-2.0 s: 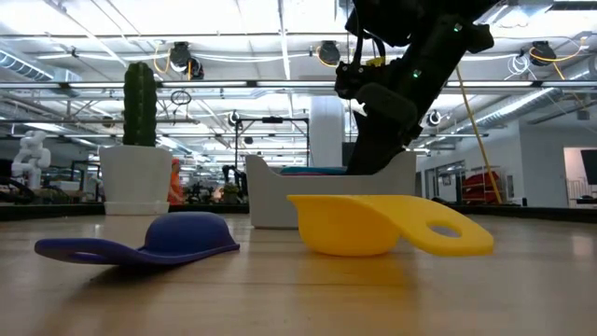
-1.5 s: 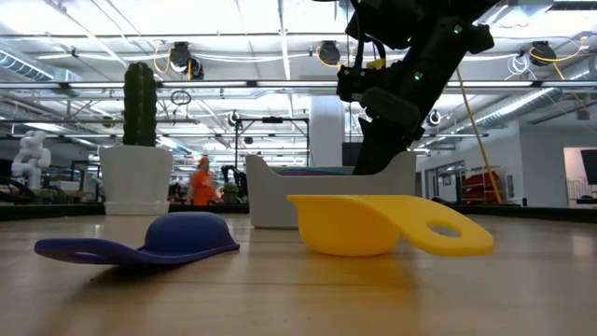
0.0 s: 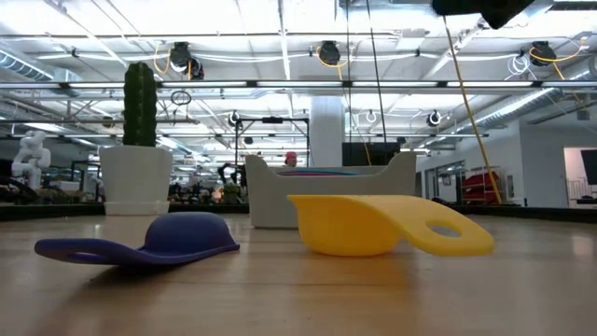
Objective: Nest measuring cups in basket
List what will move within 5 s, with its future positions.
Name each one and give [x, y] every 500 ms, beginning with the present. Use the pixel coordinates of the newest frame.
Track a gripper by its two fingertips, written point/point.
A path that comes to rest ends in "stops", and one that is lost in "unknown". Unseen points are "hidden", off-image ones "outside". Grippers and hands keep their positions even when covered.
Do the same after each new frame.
yellow measuring cup: [382, 224] [382, 224] [382, 224] [381, 226] [365, 214] [318, 125] [312, 105] [310, 97] [323, 134] [326, 150] [324, 166]
robot's left gripper: outside outside [336, 105]/[312, 114] [334, 179]/[303, 207] [328, 213]/[319, 221] [316, 95]/[315, 95] [298, 65]/[298, 64] [307, 89]/[307, 89] [330, 136]/[331, 136] [325, 148]/[325, 147] [317, 155]/[321, 155]
robot's right gripper: outside/[443, 12] outside/[503, 1] outside outside outside/[542, 1] [496, 24]/[443, 43] [423, 21]/outside [426, 12]/outside outside outside outside

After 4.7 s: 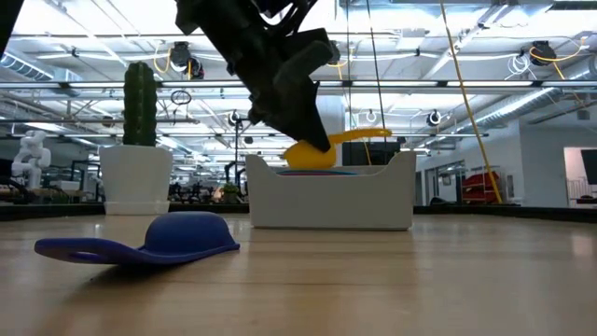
yellow measuring cup: [325, 151] [323, 176] [323, 181] stops
robot's left gripper: [323, 148]/[326, 148] [322, 152]/[326, 151] [344, 142]/[347, 141] [359, 169]/[361, 169] [359, 170]/[362, 171] [367, 117]/[370, 115] [368, 52]/[370, 47] [365, 10]/outside outside outside outside

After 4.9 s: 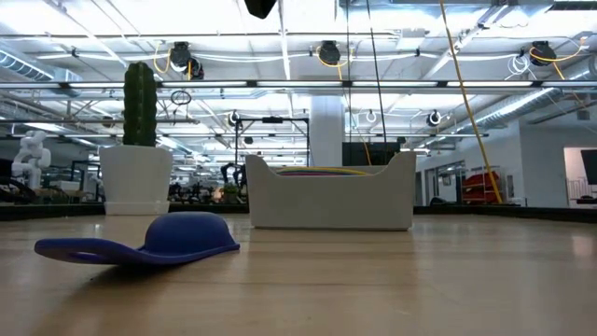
green measuring cup: hidden hidden hidden hidden [512, 47] [417, 71] [339, 100] [329, 139] [326, 152] [326, 152] [328, 143]
robot's left gripper: outside outside outside outside [311, 16]/[309, 7] [207, 97]/[200, 94] [211, 134]/[206, 133] [213, 133]/[208, 132] [211, 133]/[206, 132] [211, 133]/[206, 132] [224, 128]/[220, 126]
robot's right gripper: outside outside outside outside [492, 38]/[492, 38] [365, 69]/[365, 69] [322, 78]/[322, 78] [315, 128]/[315, 128] [315, 146]/[314, 146] [314, 145]/[314, 145] [315, 135]/[315, 135]

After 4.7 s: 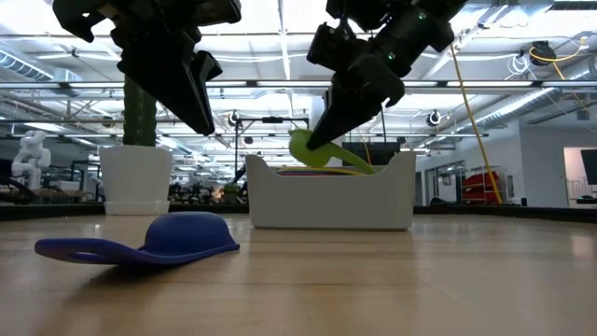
green measuring cup: [326, 151] [329, 138] [321, 152] [316, 167] [316, 177] stops
robot's left gripper: [212, 133]/[206, 132] [232, 125]/[228, 124] stops
robot's right gripper: [312, 144]/[312, 144] [311, 128]/[311, 128] [301, 150]/[301, 150] [300, 155]/[301, 155] [303, 143]/[305, 144] [336, 151]/[343, 155] [330, 154]/[347, 161] [327, 174]/[346, 178] [319, 172]/[338, 178] [323, 175]/[340, 176] [328, 185]/[340, 187]

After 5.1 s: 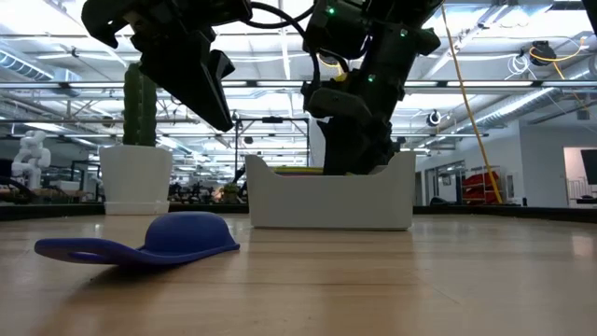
dark blue measuring cup: [149, 241] [149, 241] [149, 241] [149, 241] [149, 241] [149, 241] [149, 241] [172, 209] [229, 131] [286, 52] [316, 19]
robot's left gripper: [230, 129]/[225, 128] [230, 129]/[225, 128] [230, 129]/[225, 128] [234, 118]/[230, 116] [205, 57]/[194, 53] [164, 87]/[82, 75] [99, 184]/outside [154, 234]/[103, 274] [172, 231]/[169, 234] outside outside
robot's right gripper: [329, 188]/[342, 190] [335, 190]/[344, 189] [339, 190]/[347, 188] [333, 150]/[343, 150] [356, 70]/[360, 79] [435, 47]/[416, 62] outside outside outside outside outside

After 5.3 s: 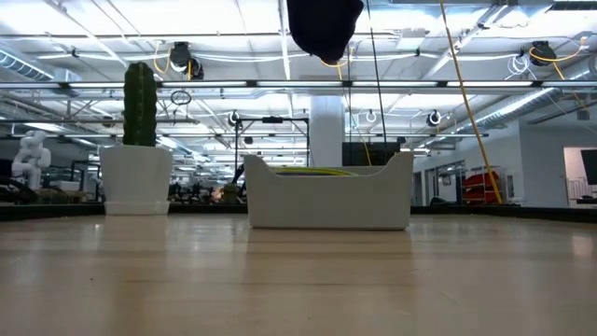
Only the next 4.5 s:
dark blue measuring cup: [323, 18] [339, 16] [346, 13] [352, 10] hidden hidden hidden hidden hidden hidden

